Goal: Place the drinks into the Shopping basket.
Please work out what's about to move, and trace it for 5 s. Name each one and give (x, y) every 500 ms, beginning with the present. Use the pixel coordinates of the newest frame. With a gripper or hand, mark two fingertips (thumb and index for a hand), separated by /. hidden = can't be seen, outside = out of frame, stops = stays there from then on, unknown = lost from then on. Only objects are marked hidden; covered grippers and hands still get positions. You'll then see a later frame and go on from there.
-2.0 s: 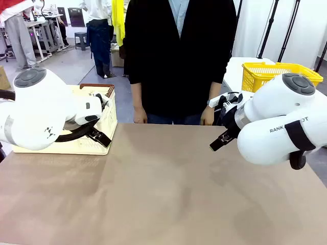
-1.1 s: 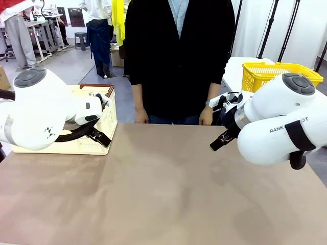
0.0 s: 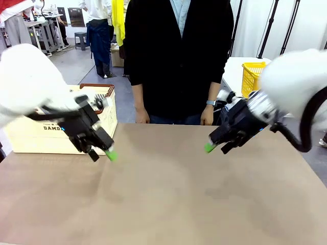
blue Pocari Sweat can: hidden (282, 90) (282, 90) (282, 90) (282, 64) (211, 90) (176, 114) (116, 159) (90, 178) (85, 182) (85, 182)
hand on the left: (149, 124)/(145, 131) (150, 124)/(146, 131) (151, 124)/(148, 131) (154, 125)/(150, 132) (159, 123)/(156, 131) (183, 99)/(188, 109) (179, 112)/(177, 123) (127, 163)/(109, 163) (111, 177)/(92, 170) (114, 164)/(100, 159) (120, 142)/(112, 143)
hand on the right: (202, 124)/(206, 129) (204, 122)/(206, 126) (263, 81)/(268, 82) (284, 78)/(291, 76) (281, 60)/(289, 51) (208, 82)/(216, 89) (198, 112)/(204, 119) (203, 121)/(205, 123) (203, 118)/(204, 121) (199, 119)/(201, 122) (194, 121)/(196, 125)
robot's left gripper: (114, 161)/(98, 160) (23, 69)/(31, 96) outside outside stops
robot's right gripper: (222, 152)/(205, 151) (283, 120)/(282, 95) outside outside stops

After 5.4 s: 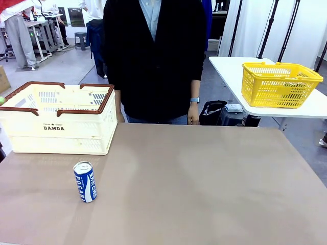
green soda can: (277, 92) (277, 92) (277, 92) (277, 92) (277, 92) (277, 92) (281, 52) (194, 97) (191, 106) (249, 138) (276, 156)
hand on the left: (124, 124)/(121, 131) (125, 124)/(122, 131) (139, 125)/(135, 132) (150, 126)/(146, 132) (152, 126)/(148, 132) (154, 126)/(151, 133) (154, 123)/(150, 131) (184, 94)/(186, 106) (188, 101)/(195, 113) (245, 130)/(254, 146) (271, 146)/(282, 165)
hand on the right: (189, 124)/(193, 127) (192, 123)/(195, 126) (201, 117)/(202, 121) (218, 108)/(220, 112) (246, 97)/(250, 98) (273, 85)/(281, 84) (282, 48)/(287, 38) (189, 89)/(196, 101) (202, 109)/(203, 120) outside (209, 111)/(211, 113)
robot's left gripper: outside (61, 122)/(39, 131) (84, 127)/(59, 131) (87, 138)/(63, 137) (94, 151)/(71, 148) (96, 153)/(71, 154) (96, 166)/(70, 166) (98, 177)/(71, 176) (99, 178)/(73, 177) (94, 181)/(77, 180) (92, 177)/(75, 176)

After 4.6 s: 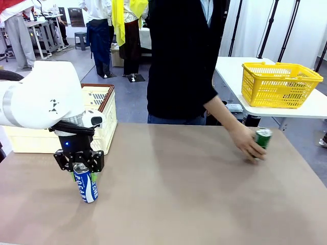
blue Pocari Sweat can: (86, 183) (78, 170) (51, 132) (50, 128) (52, 111) (61, 89) (69, 113) (71, 121) (73, 125) (75, 130) (75, 130)
green soda can: (261, 144) (277, 156) stops
blue Pocari Sweat can: (288, 90) (288, 90) (288, 90) (288, 90) (288, 90) (288, 90) (288, 90) (288, 90) (288, 90) (288, 90) (284, 72)
hand on the left: (257, 136)/(266, 153) (261, 143)/(270, 160) (203, 128)/(204, 137) (133, 123)/(130, 130) (130, 123)/(127, 130) (129, 123)/(126, 130) (138, 125)/(135, 131) (163, 125)/(159, 133) (165, 125)/(161, 133) (162, 125)/(158, 133) (157, 125)/(154, 133)
hand on the right: outside (210, 112)/(212, 115) (211, 119)/(214, 123) (194, 124)/(197, 127) (186, 124)/(189, 129) (188, 124)/(192, 129) (196, 123)/(200, 127) (222, 94)/(223, 100) (255, 85)/(260, 87) (290, 81)/(300, 79) (284, 70)/(293, 63)
robot's left gripper: (94, 181)/(77, 180) (88, 170)/(71, 169) (56, 124)/(39, 125) (57, 127)/(40, 128) (56, 86)/(39, 89) (67, 76)/(53, 78) (75, 111)/(63, 112) (75, 117)/(63, 118) (77, 116)/(59, 116) (75, 100)/(53, 103) (40, 62)/(18, 82)

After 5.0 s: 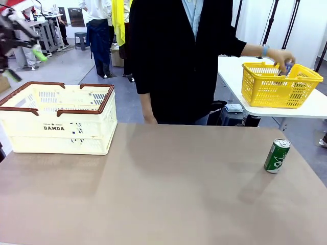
blue Pocari Sweat can: (284, 72) (271, 71) (204, 98) (182, 94) (185, 90) (187, 92) (204, 137) (221, 181) (223, 183) (224, 186) (224, 186)
hand on the left: (157, 125)/(154, 133) (160, 125)/(156, 132) (174, 108)/(175, 115) (179, 88)/(185, 99) (181, 83)/(188, 94) (183, 85)/(191, 98) (205, 129)/(203, 144) (227, 173)/(214, 191) (228, 174)/(216, 194) (228, 175)/(219, 198) (225, 172)/(215, 195)
hand on the right: (284, 70)/(293, 63) (265, 63)/(282, 59) (205, 85)/(210, 95) (189, 100)/(192, 107) (201, 123)/(207, 127) (206, 124)/(210, 128) (207, 123)/(211, 126) (208, 122)/(210, 124) stops
robot's left gripper: (40, 62)/(18, 82) outside stops
robot's right gripper: outside outside outside outside outside (300, 122)/(278, 116) (304, 121)/(279, 121) (310, 133)/(287, 131) outside outside/(310, 119) (306, 130)/(285, 125)

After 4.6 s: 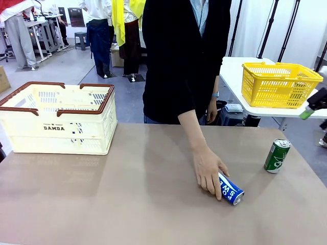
green soda can: (277, 156) (277, 156) (277, 156) (277, 156) (277, 156) (277, 156) (277, 156) (277, 156) (277, 156) (275, 156) (275, 149)
hand on the left: (228, 176)/(220, 199) (224, 170)/(214, 194) (220, 165)/(209, 188) (202, 134)/(188, 146) (145, 125)/(140, 133) (129, 124)/(126, 131) (127, 124)/(124, 131) (132, 124)/(129, 131) (143, 124)/(140, 131) (159, 125)/(155, 133) (156, 125)/(152, 133)
hand on the right: (207, 120)/(209, 122) (207, 120)/(208, 122) (206, 120)/(207, 122) (203, 121)/(205, 124) (194, 123)/(197, 127) (190, 124)/(194, 128) (191, 124)/(195, 128) (195, 124)/(199, 127) (206, 114)/(211, 116) (245, 75)/(252, 75) (291, 81)/(301, 80)
robot's right gripper: (320, 128)/(301, 117) (313, 130)/(291, 124) outside outside/(308, 120) (300, 126)/(279, 125) (301, 133)/(279, 134) (292, 143)/(271, 143) (286, 148)/(265, 149) (282, 150)/(265, 150) (280, 151)/(267, 151) (283, 147)/(270, 146)

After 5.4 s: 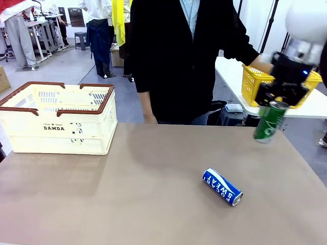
green soda can: (270, 122) (193, 135) (154, 151) (140, 169) (136, 173) stops
green soda can: hidden (297, 54) hidden hidden hidden hidden (188, 69) (188, 70) stops
hand on the left: (157, 125)/(153, 132) (156, 125)/(153, 132) outside outside outside (184, 69)/(194, 81) stops
hand on the right: (294, 83)/(303, 82) outside outside outside outside (186, 56)/(181, 63) (184, 56)/(180, 63) (180, 58)/(180, 63) (179, 60)/(179, 65) stops
robot's left gripper: outside outside outside outside outside outside outside outside outside outside (84, 86)/(60, 109)
robot's right gripper: (276, 117)/(260, 116) (190, 121)/(177, 125) (142, 151)/(130, 158) (139, 165)/(128, 173) (141, 154)/(124, 167) (176, 104)/(154, 109) (306, 84)/(284, 69) outside outside outside outside

